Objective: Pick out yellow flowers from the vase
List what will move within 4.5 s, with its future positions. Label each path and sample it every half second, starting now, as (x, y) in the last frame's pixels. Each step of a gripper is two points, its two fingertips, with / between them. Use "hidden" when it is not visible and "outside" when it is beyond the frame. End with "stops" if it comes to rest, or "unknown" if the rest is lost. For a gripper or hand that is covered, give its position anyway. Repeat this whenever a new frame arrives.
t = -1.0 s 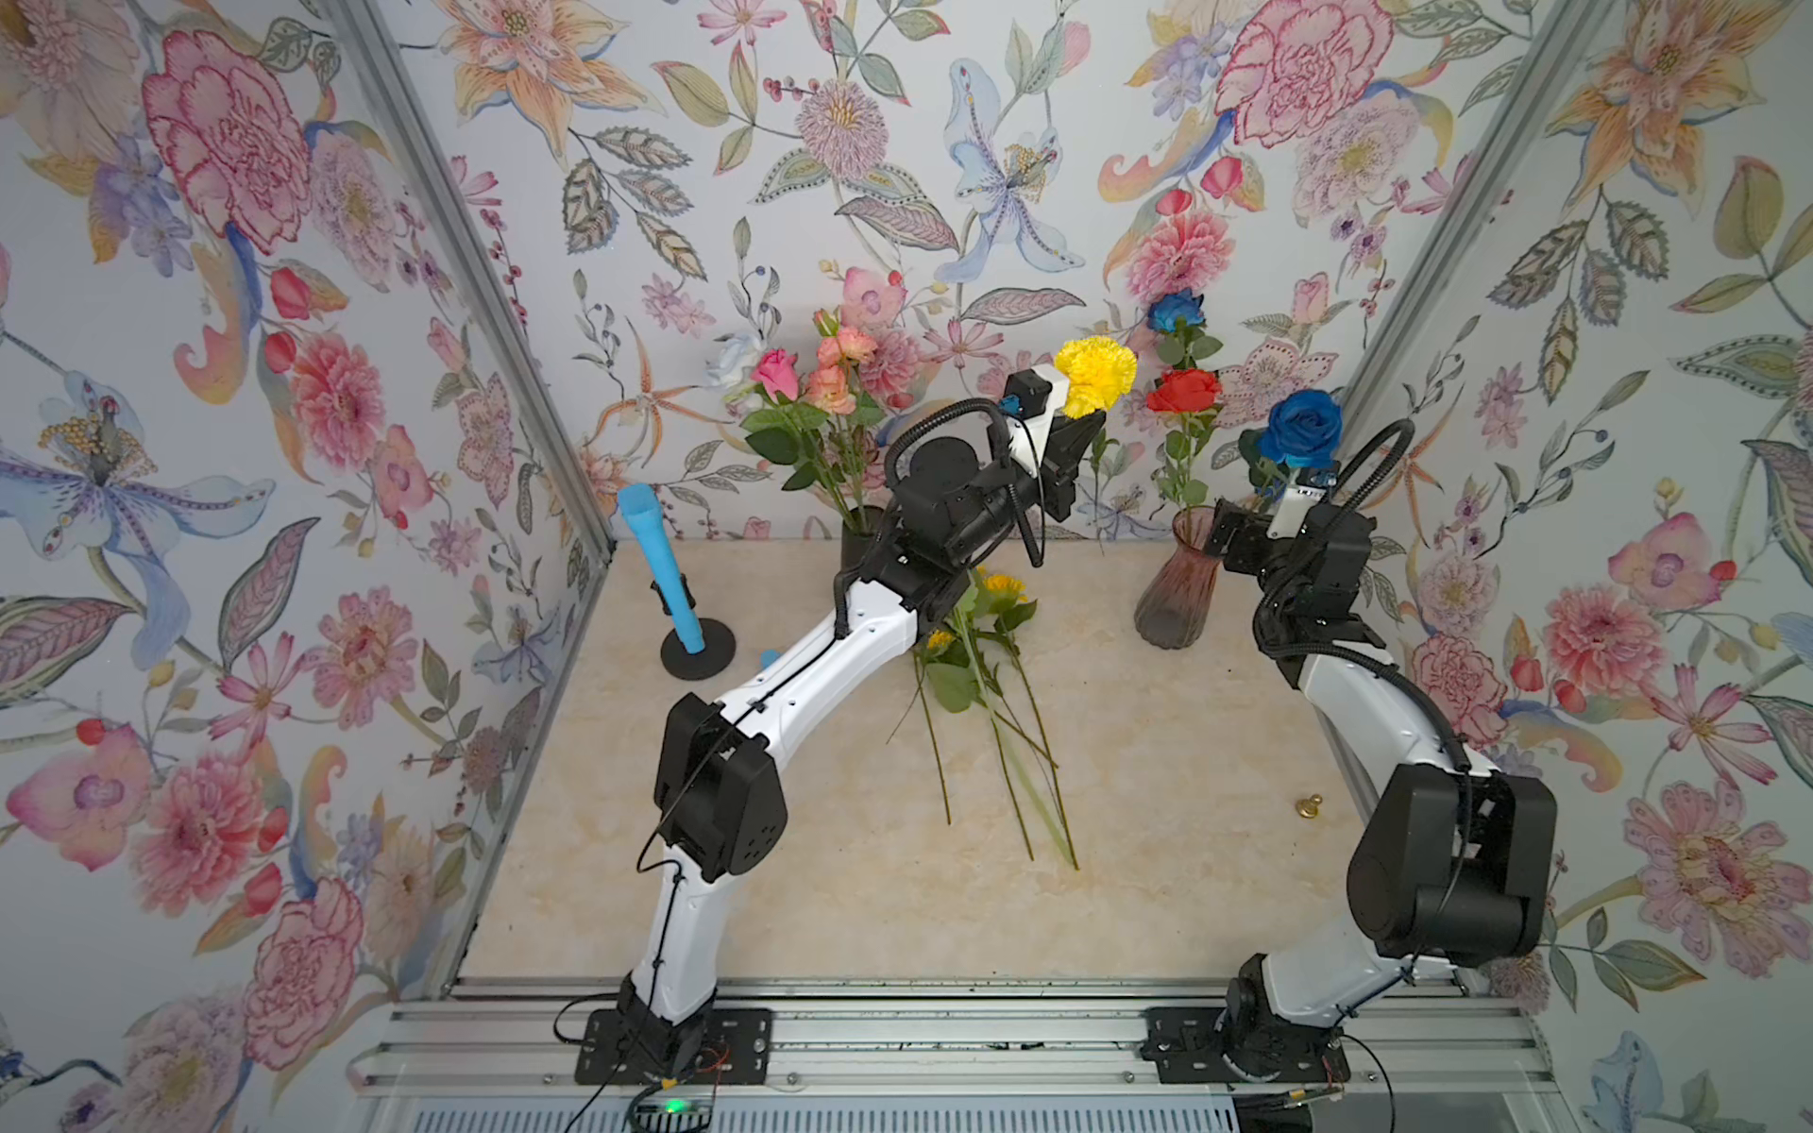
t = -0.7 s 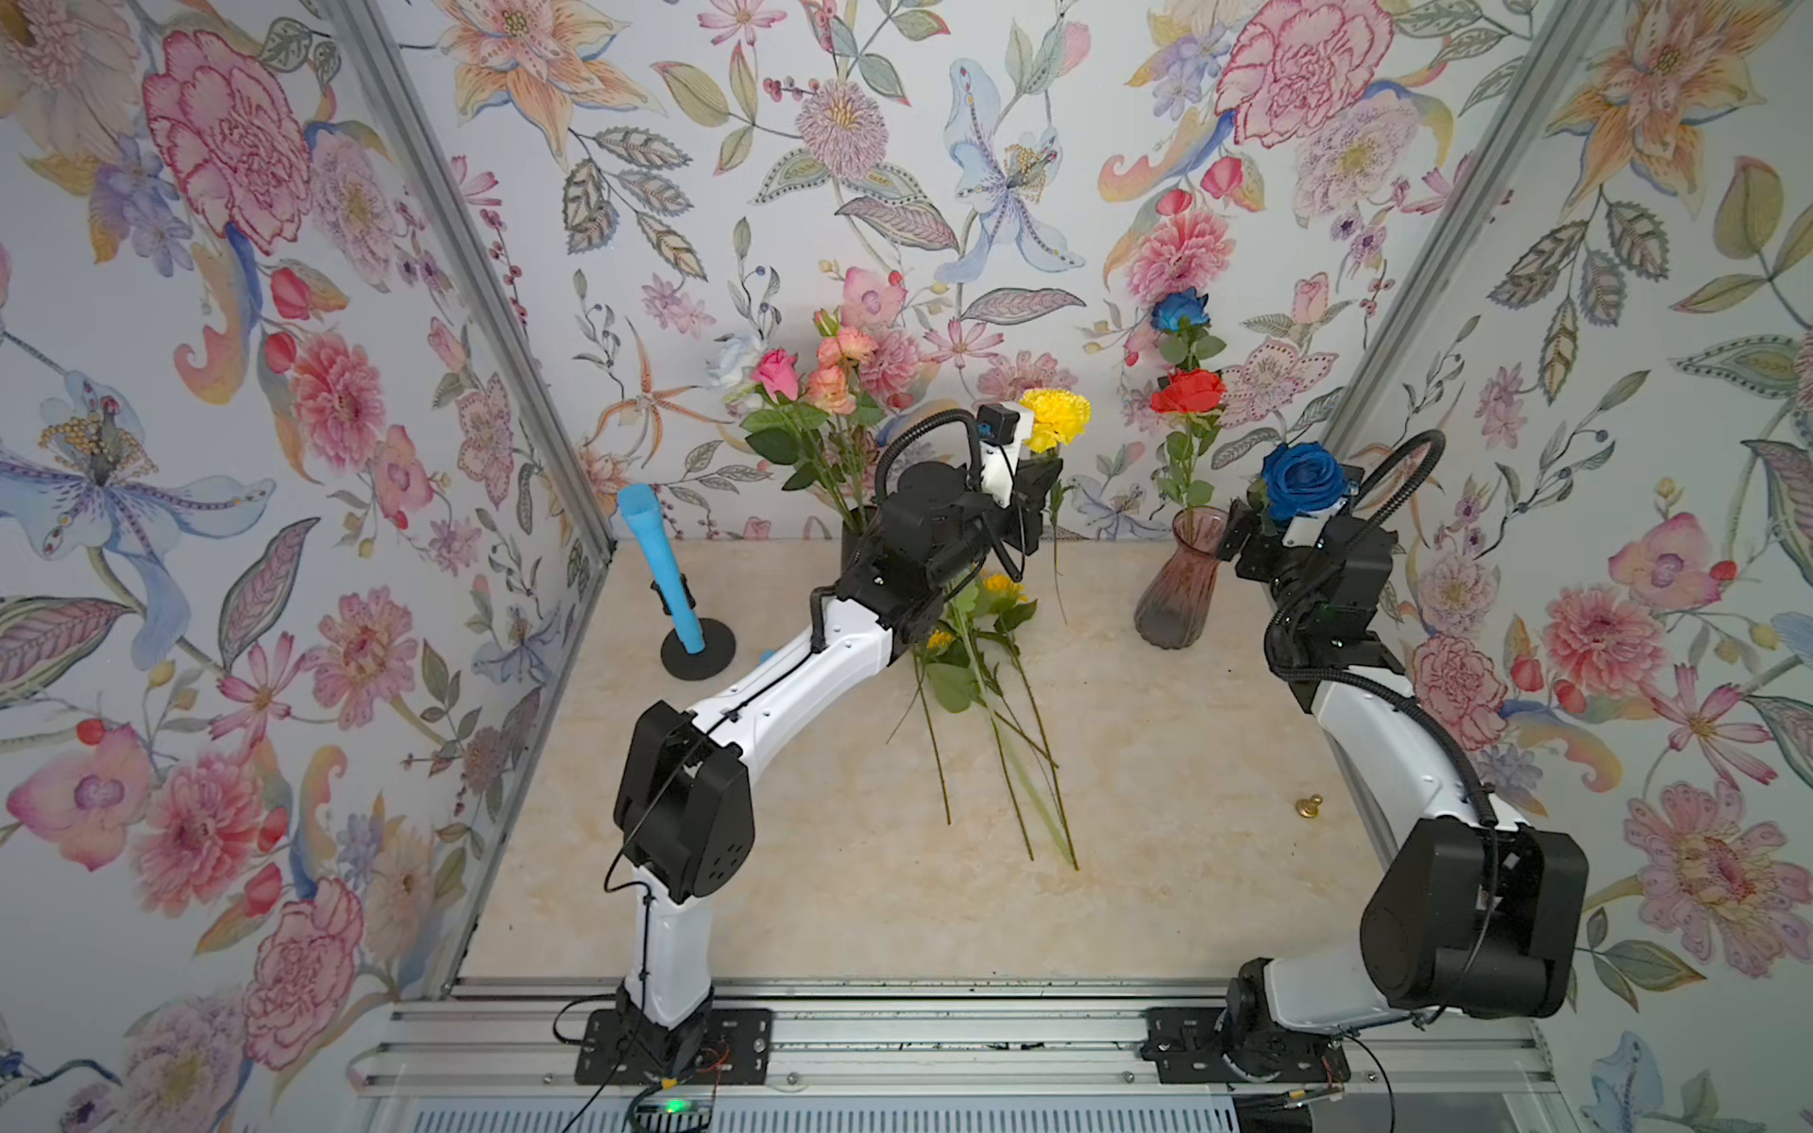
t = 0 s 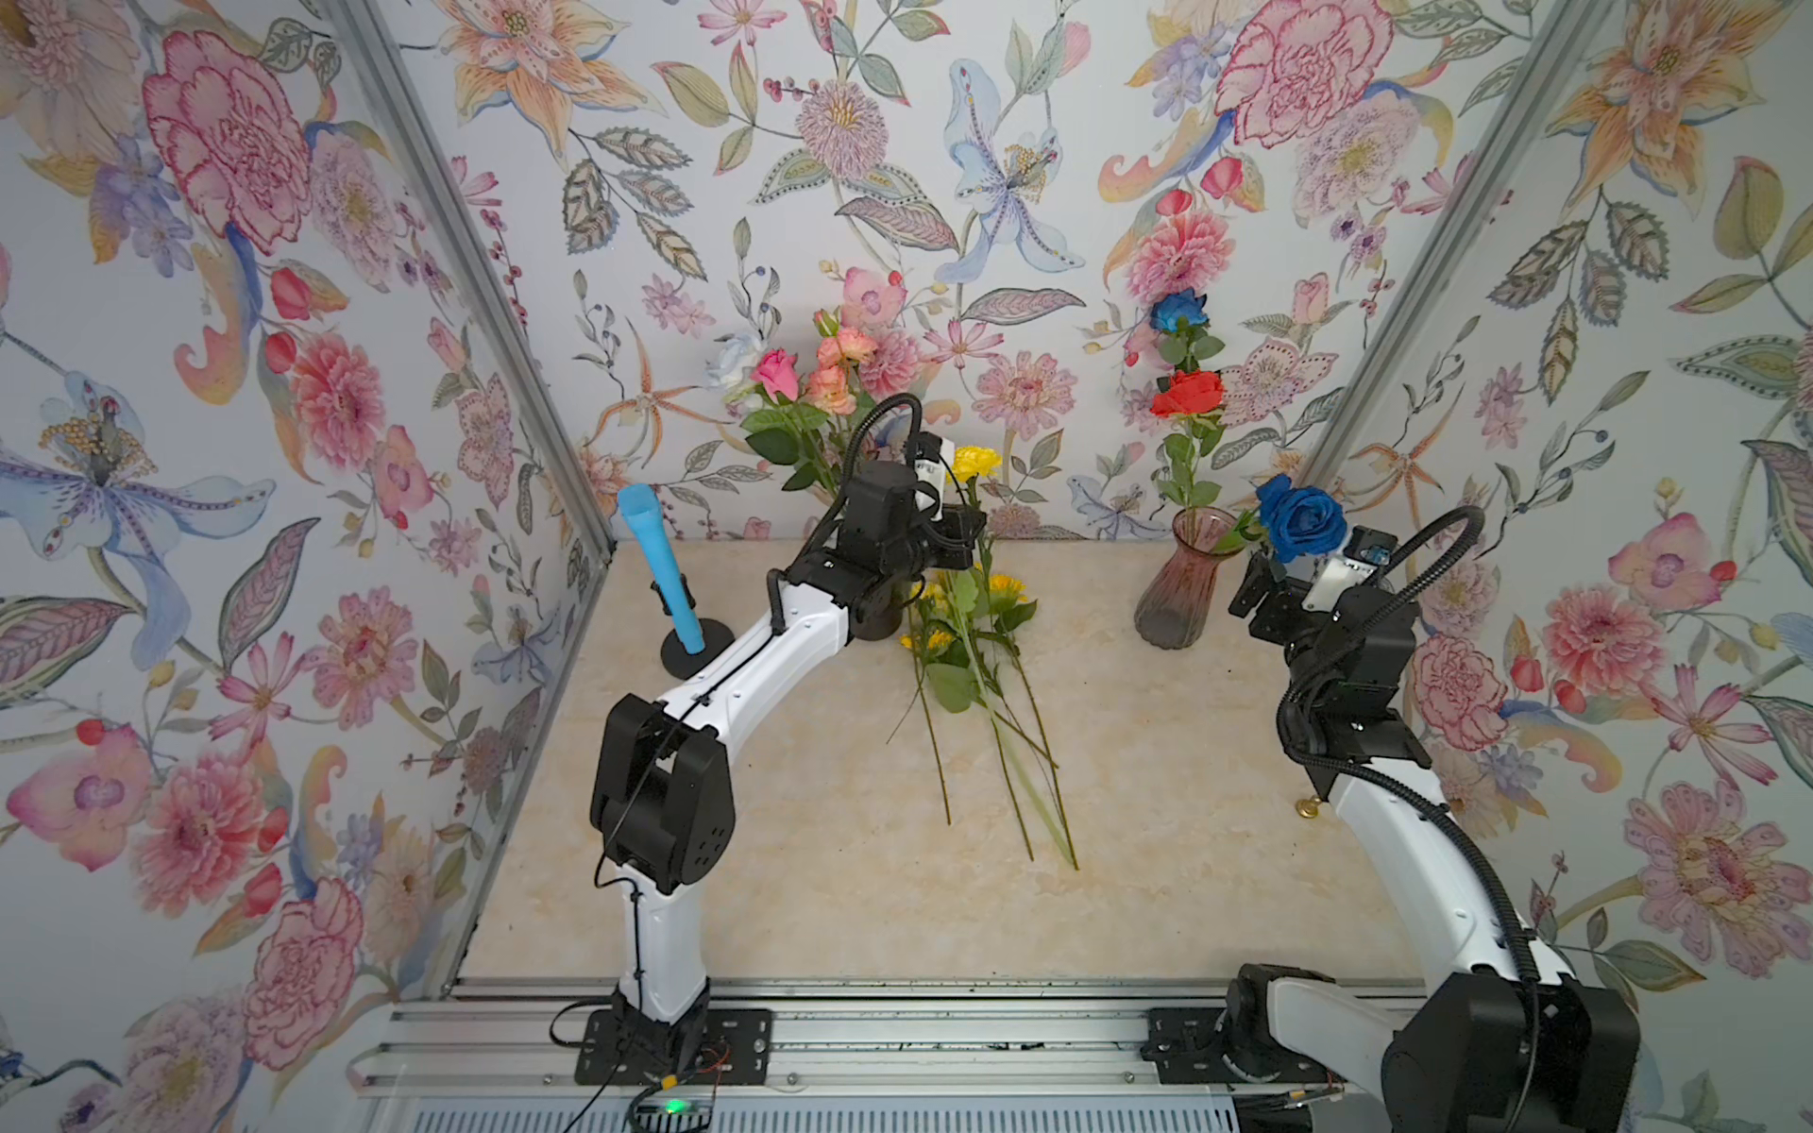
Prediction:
yellow carnation with thin stem: (963, 544) (929, 598) (919, 606) (908, 614) stops
robot's left gripper: (982, 517)/(983, 517) (963, 592)/(965, 592) (945, 622)/(965, 620) (919, 622)/(975, 624) (909, 583)/(969, 598) (768, 598)/(848, 620) (615, 684)/(694, 673) (636, 693)/(712, 685) (637, 735)/(713, 727) (630, 706)/(706, 694)
robot's right gripper: (1256, 558)/(1339, 582) (1257, 607)/(1338, 638) (1198, 661)/(1278, 684) (1188, 680)/(1272, 702) (1182, 708)/(1266, 723) (1165, 709)/(1245, 718) (1179, 700)/(1258, 713) (1180, 697)/(1258, 709) (1179, 681)/(1255, 692) (1175, 684)/(1251, 695)

